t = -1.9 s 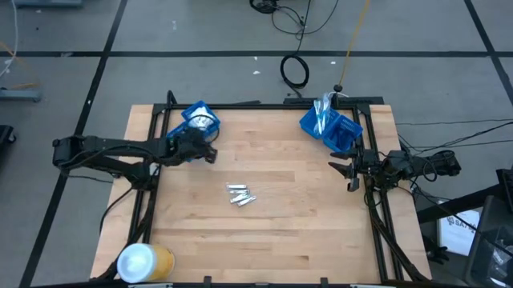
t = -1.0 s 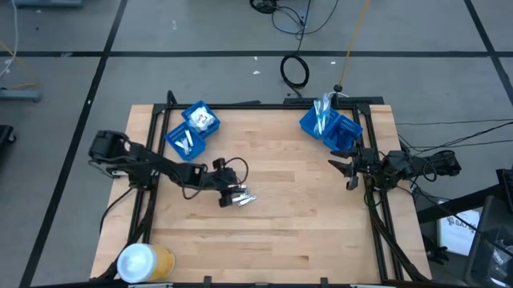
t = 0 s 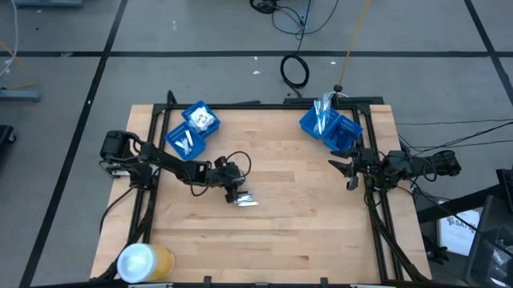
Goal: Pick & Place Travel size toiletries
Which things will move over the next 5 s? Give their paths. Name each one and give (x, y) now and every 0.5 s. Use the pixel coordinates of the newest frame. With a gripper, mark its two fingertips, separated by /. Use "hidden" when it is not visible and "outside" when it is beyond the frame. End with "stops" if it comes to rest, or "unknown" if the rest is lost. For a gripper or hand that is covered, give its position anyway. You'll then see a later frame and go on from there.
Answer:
robot's left gripper: (237, 177)/(240, 185) (238, 178)/(238, 180) (225, 151)/(227, 153) (188, 134)/(190, 135) (180, 142)/(183, 142) (182, 141)/(185, 141) (181, 138)/(183, 138) (182, 136)/(185, 136) (182, 136)/(185, 136) (180, 136)/(187, 136) (199, 136)/(209, 141)

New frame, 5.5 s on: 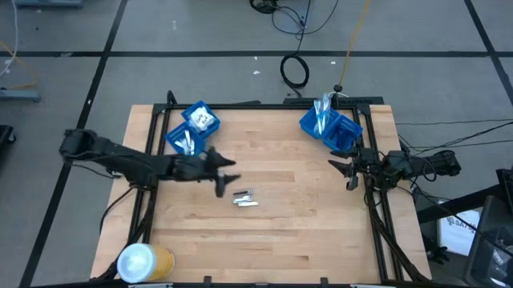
small silver-white toiletry packet: (242, 193) (242, 192) (243, 191) (244, 189) (245, 185) (246, 182) (246, 178) hidden hidden hidden hidden
robot's left gripper: (238, 162)/(242, 174) (253, 186)/(253, 199) (244, 183)/(245, 196) (245, 176)/(247, 188) (245, 167)/(249, 179) (249, 172)/(251, 184) (246, 167)/(251, 178) (240, 165)/(247, 175) (236, 172)/(243, 181) (234, 172)/(241, 182) (235, 168)/(241, 179)

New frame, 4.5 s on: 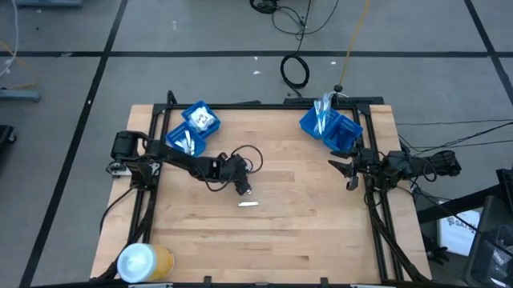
robot's left gripper: (234, 172)/(241, 182) (235, 168)/(241, 179) (235, 169)/(241, 180) (239, 175)/(242, 179) (244, 175)/(244, 176) (222, 152)/(223, 153) (188, 144)/(189, 144) (184, 151)/(185, 151) (181, 147)/(183, 147) (177, 145)/(187, 145) (211, 141)/(220, 149)

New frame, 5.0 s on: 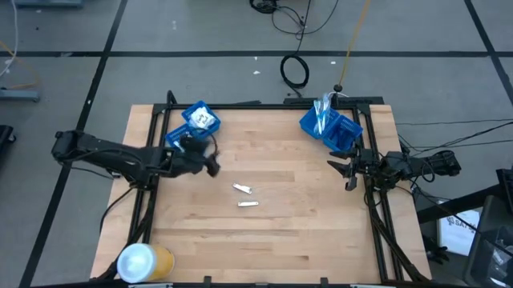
small silver-white toiletry packet: (242, 189) (242, 189) (242, 189) (243, 188) (245, 187) (245, 186) (241, 183) hidden hidden (185, 142) (183, 142)
robot's left gripper: (211, 141)/(220, 149) (243, 177)/(243, 190) (243, 185)/(243, 197) (242, 179)/(243, 191) (242, 185)/(242, 191) (244, 188)/(244, 190) (244, 177)/(244, 177) (228, 158)/(228, 158) (198, 141)/(198, 141) (185, 142)/(186, 142) (180, 141)/(184, 141)

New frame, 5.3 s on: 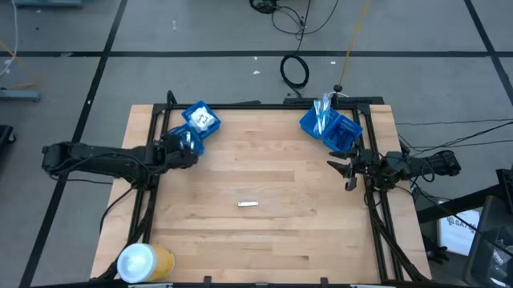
small silver-white toiletry packet: (248, 204) (248, 204) (248, 204) (248, 204) (248, 204) (248, 201) (249, 194) (239, 183) (212, 163) (186, 144) (179, 142)
robot's left gripper: (180, 141)/(189, 143) (226, 158)/(228, 167) (240, 186)/(241, 197) (245, 198)/(245, 208) (246, 199)/(245, 209) (244, 202)/(244, 206) (246, 200)/(246, 202) (243, 186)/(243, 189) (209, 154)/(210, 156) (182, 143)/(183, 144) (176, 140)/(184, 140)

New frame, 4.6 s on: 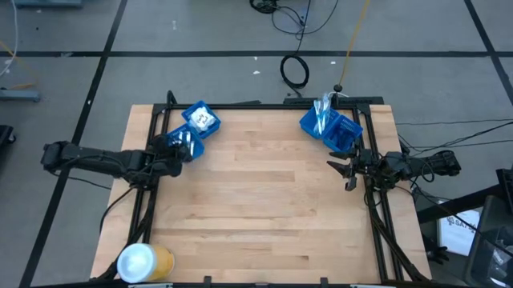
robot's left gripper: (181, 143)/(183, 143) (176, 140)/(186, 140) (194, 146)/(202, 154) (195, 151)/(198, 163) (196, 162)/(198, 174) stops
robot's right gripper: (329, 161)/(329, 154) (328, 161)/(329, 154) (329, 161)/(330, 153) (327, 163)/(328, 155) (325, 175)/(324, 168) stops

